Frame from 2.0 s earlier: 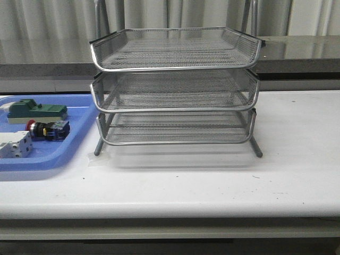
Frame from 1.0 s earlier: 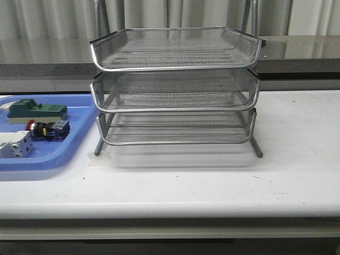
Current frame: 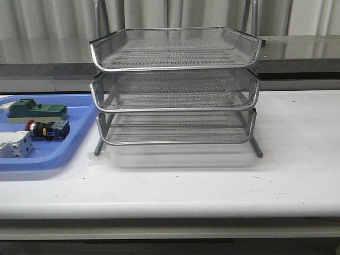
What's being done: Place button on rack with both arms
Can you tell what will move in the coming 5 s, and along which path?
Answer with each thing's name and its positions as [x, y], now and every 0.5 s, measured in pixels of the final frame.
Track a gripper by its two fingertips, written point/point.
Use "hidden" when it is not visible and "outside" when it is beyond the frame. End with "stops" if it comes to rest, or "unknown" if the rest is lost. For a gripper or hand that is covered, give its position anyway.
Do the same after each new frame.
silver mesh tray: [175, 90] [175, 90] [175, 90] [175, 90] [175, 90] [175, 90] [175, 90] [175, 90] [173, 96] [174, 108] [174, 118]
robot's right gripper: outside outside [297, 41]/[318, 64] [258, 76]/[274, 98] [249, 99]/[265, 119] [237, 95]/[251, 115] [237, 106]/[243, 114] [236, 104]/[240, 110] [239, 124]/[242, 130] [254, 144]/[258, 151] [266, 167]/[271, 175]

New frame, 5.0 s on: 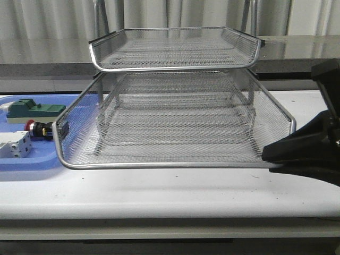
robot's right gripper: [266, 167]/[271, 175] [258, 165]/[279, 200] [257, 174]/[283, 214] [318, 185]/outside outside outside outside stops

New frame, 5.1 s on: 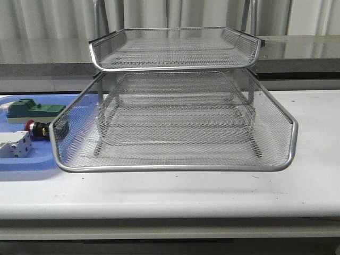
red push button switch: [48, 130] [48, 130] [48, 130] [48, 130] [48, 130] [48, 130] [48, 130] [48, 129] [47, 125] [45, 105] [41, 63]
robot's left gripper: outside outside outside outside [0, 51]/[22, 59] [33, 93]/[40, 103] [53, 116]/[58, 127] [53, 126]/[58, 139] [54, 135]/[58, 145] [56, 112]/[59, 118] [50, 70]/[55, 75]

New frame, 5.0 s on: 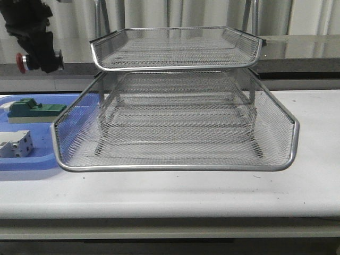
red push button switch: [40, 62] [37, 29] [66, 16] [104, 44] [145, 79] [171, 108] [176, 116] stops
robot's left gripper: [50, 68]/[54, 73] [16, 26]/[21, 31] [66, 14]/[70, 17] [161, 88]/[168, 95] [183, 105]/[190, 115] [182, 102]/[191, 116] [179, 99]/[188, 113] [148, 44]/[157, 52] outside outside outside

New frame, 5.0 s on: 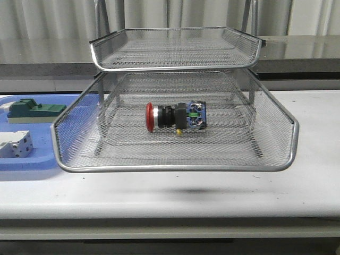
red push button switch: [176, 116] [176, 116] [176, 116] [176, 116] [176, 116] [176, 116] [176, 116] [176, 116] [176, 116] [176, 114] [180, 104]
silver mesh tray: [174, 120] [174, 120] [174, 120] [174, 120] [174, 120] [174, 120] [174, 120] [174, 120] [174, 120] [175, 118] [177, 109]
robot's right gripper: outside outside outside outside outside outside outside [271, 190]/[271, 190] [209, 216]/[209, 216] [189, 224]/[189, 224] [201, 177]/[201, 177]

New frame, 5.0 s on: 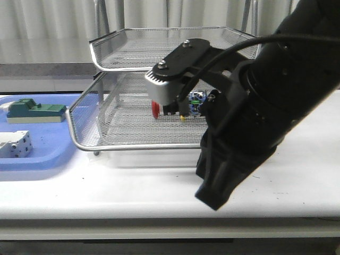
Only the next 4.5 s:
red push button switch: [180, 104] [178, 85] stops
silver mesh tray: [177, 109] [176, 93] stops
robot's right gripper: [201, 177]/[201, 177] [199, 140]/[199, 140] [205, 125]/[205, 125] [259, 61]/[259, 61] outside outside outside outside outside outside

